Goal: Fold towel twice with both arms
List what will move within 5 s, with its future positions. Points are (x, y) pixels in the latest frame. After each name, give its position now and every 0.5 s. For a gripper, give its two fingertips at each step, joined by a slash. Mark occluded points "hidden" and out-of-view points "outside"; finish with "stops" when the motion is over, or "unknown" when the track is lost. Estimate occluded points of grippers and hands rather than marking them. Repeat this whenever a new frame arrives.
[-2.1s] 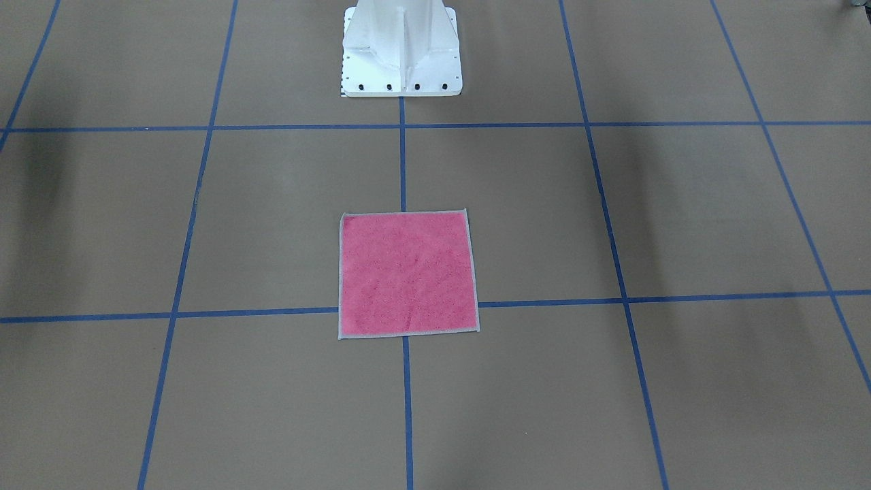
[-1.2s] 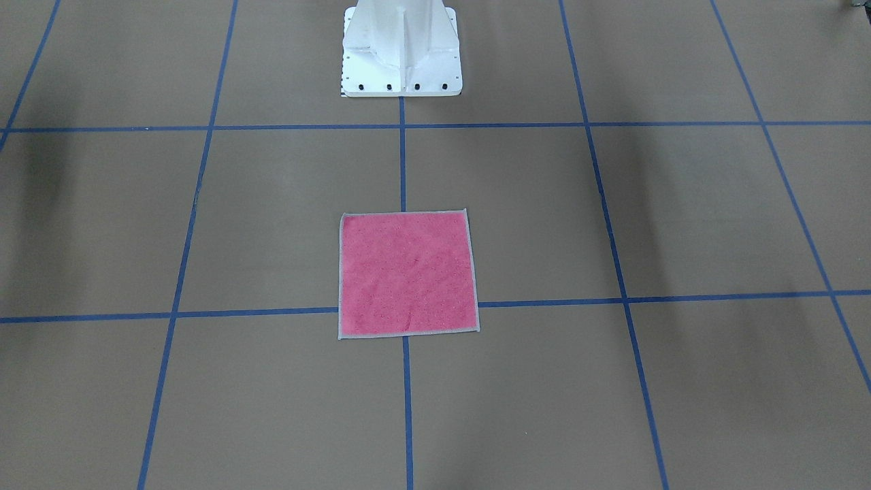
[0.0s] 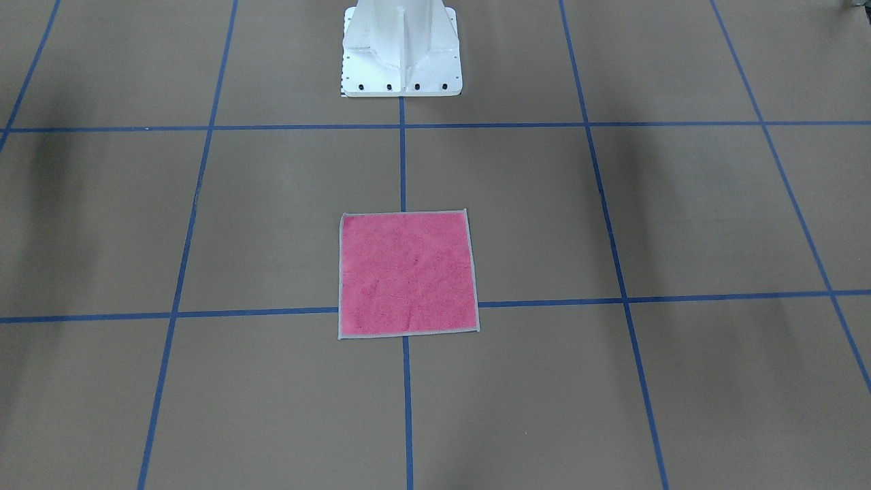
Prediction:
robot's left gripper: outside outside/(851, 189) outside/(833, 195) (771, 215)/(733, 217) (659, 226)/(621, 234) (575, 222)/(538, 232) (561, 220)/(524, 230) stops
robot's right gripper: outside (62, 210)/(11, 215) (205, 222)/(158, 219) (324, 216)/(283, 204) (358, 214)/(320, 201) (366, 227)/(331, 209) (365, 231)/(337, 216) (359, 230)/(342, 220) (360, 229)/(343, 218) stops

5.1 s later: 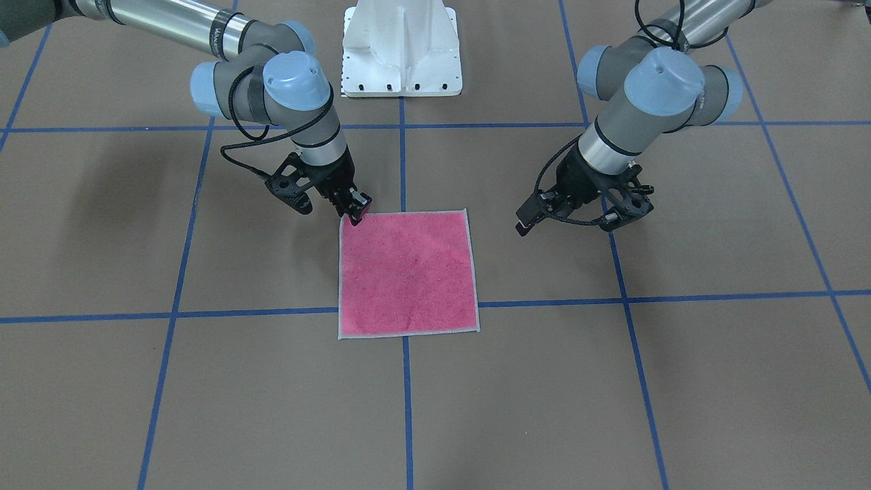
pink and grey towel: (407, 272) (407, 272) (407, 272) (407, 272) (403, 266) (400, 259) (397, 255) stops
robot's left gripper: (556, 219)/(520, 231) (556, 219)/(520, 232) (556, 219)/(520, 232) (555, 219)/(519, 232) (552, 219)/(516, 232) (536, 215)/(501, 229) (496, 199)/(463, 211) (471, 192)/(450, 200) (467, 192)/(450, 198) (463, 195)/(447, 200) (459, 196)/(449, 200)
robot's right gripper: (359, 224)/(347, 216) (355, 223)/(346, 217) (355, 222)/(346, 216) (353, 220)/(346, 216) (347, 218)/(347, 218) (341, 199)/(341, 199) (340, 188)/(340, 188) stops

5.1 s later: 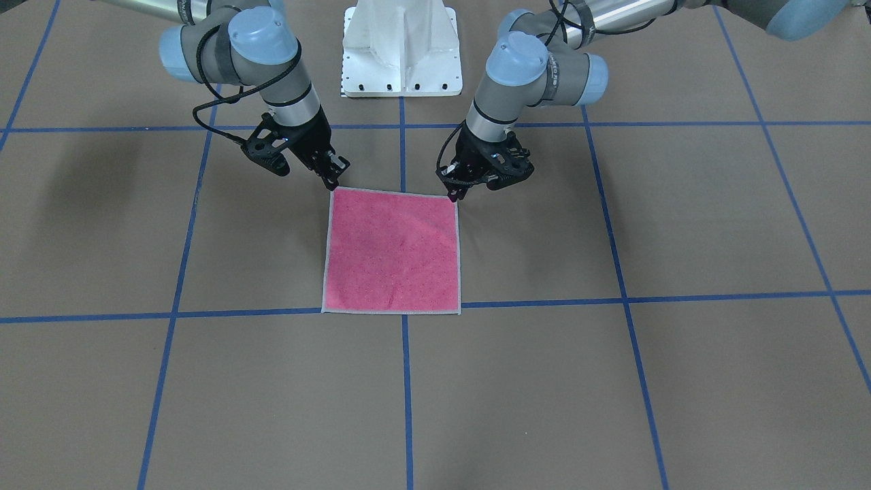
pink and grey towel: (393, 250) (395, 238) (397, 226) (398, 215) (397, 207) (395, 199) (393, 194) (393, 200) (392, 205) (392, 210) (391, 215)
robot's left gripper: (457, 197)/(451, 199) (451, 196)/(451, 196) (455, 176)/(455, 176) (450, 148)/(450, 148) (448, 144)/(448, 144) (448, 142)/(448, 142) (449, 142)/(449, 142) (448, 142)/(448, 142) (445, 163)/(445, 163) (445, 188)/(445, 188) (456, 205)/(456, 205)
robot's right gripper: (335, 188)/(335, 188) (336, 188)/(336, 188) (333, 177)/(333, 177) (333, 159)/(333, 159) (333, 147)/(333, 147) (337, 139)/(337, 139) (337, 133)/(337, 133) (338, 131)/(338, 131) (331, 168)/(331, 168) (329, 203)/(329, 203) (325, 222)/(325, 222)

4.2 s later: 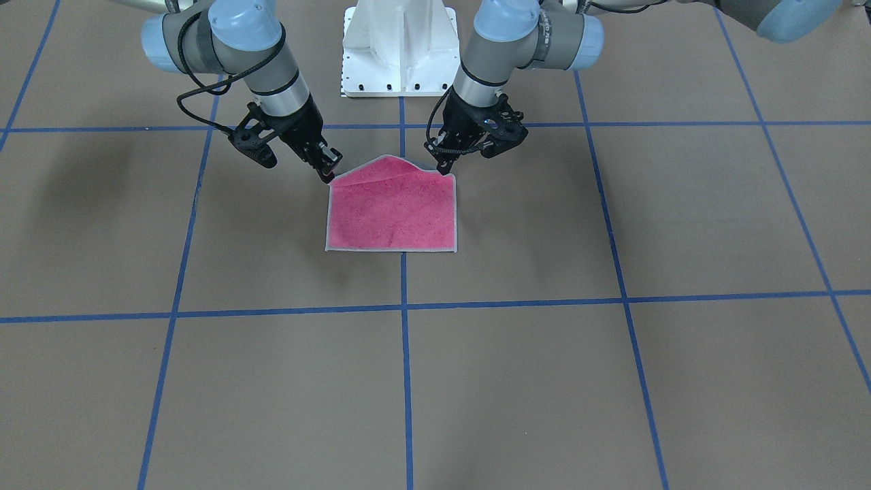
pink and grey towel: (392, 207) (391, 212) (391, 217) (391, 221) stops
robot's left gripper: (442, 171)/(442, 171) (449, 194)/(449, 194) (456, 210)/(456, 210) (446, 227)/(446, 227) (451, 234)/(451, 234) (453, 235)/(453, 235) (454, 235)/(454, 235) (454, 236)/(454, 236) (456, 235)/(454, 237) (463, 231)/(449, 241) (467, 235)/(453, 245)
robot's right gripper: (331, 180)/(331, 180) (329, 211)/(329, 211) (324, 224)/(324, 224) (325, 227)/(325, 227) (326, 229)/(326, 229) (326, 231)/(326, 231) (326, 233)/(326, 233) (332, 239)/(326, 235) (335, 241)/(324, 234) (336, 239)/(324, 231) (338, 224)/(325, 214)

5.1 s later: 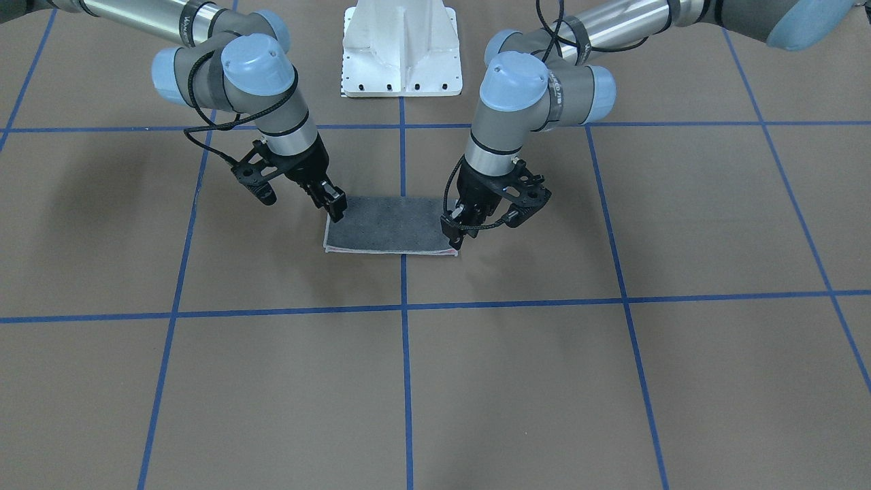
pink and grey towel: (391, 225) (391, 225) (391, 225) (391, 225) (391, 225) (388, 215) (385, 198) (381, 182) stops
robot's left gripper: (469, 236)/(454, 246) (477, 236)/(456, 251) (477, 235)/(456, 250) (477, 235)/(456, 250) (478, 235)/(457, 250) (481, 233)/(459, 249) (478, 230)/(457, 246) (476, 227)/(454, 242) (475, 225)/(453, 240) (465, 212)/(444, 226) (454, 198)/(436, 208)
robot's right gripper: (340, 220)/(326, 208) (346, 210)/(330, 192) (348, 206)/(333, 188) (344, 206)/(332, 189) (340, 202)/(335, 194) (339, 196)/(339, 195) (338, 172)/(338, 172) (356, 128)/(356, 128) (364, 128)/(351, 116) (360, 153)/(334, 128) (347, 188)/(320, 163)

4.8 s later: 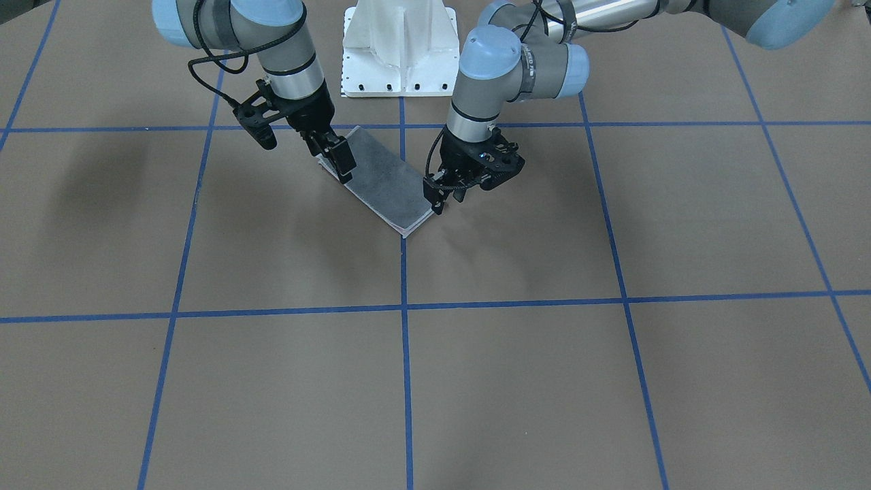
robot's left gripper: (457, 201)/(437, 212) (451, 196)/(436, 204) (449, 197)/(438, 202) (446, 198)/(439, 201) (443, 199)/(442, 200) (440, 196)/(439, 196) (443, 193)/(433, 197) (442, 194)/(436, 197) (444, 194)/(437, 198) (440, 195)/(439, 196) (436, 202)/(436, 202)
robot's right gripper: (349, 180)/(321, 154) (348, 193)/(321, 167) (346, 196)/(319, 170) (342, 199)/(315, 172) (340, 200)/(313, 172) stops

